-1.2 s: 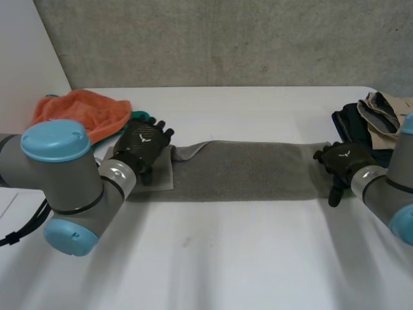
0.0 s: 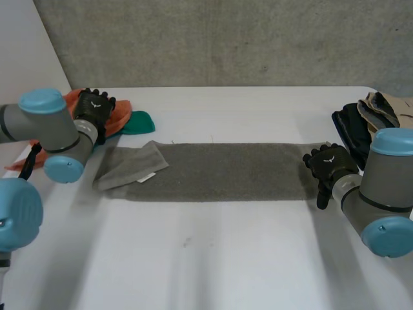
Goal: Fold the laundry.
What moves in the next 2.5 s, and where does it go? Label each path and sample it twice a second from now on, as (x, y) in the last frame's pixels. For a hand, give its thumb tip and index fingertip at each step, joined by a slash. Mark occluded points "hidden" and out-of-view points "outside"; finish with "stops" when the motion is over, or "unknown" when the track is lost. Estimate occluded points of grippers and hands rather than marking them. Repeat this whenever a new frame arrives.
gray towel with white label: (219, 172) (215, 171) (210, 171) (208, 170) (209, 171) (225, 173)
left robot hand: (101, 143)/(114, 99) (102, 153)/(112, 108) (103, 163)/(110, 117) (79, 150)/(79, 106) (93, 157)/(98, 108) (104, 162)/(109, 109)
right robot hand: (321, 207)/(305, 158) (320, 209)/(303, 160) (319, 211)/(301, 161) (310, 211)/(292, 161) (321, 209)/(307, 172) (354, 192)/(343, 172)

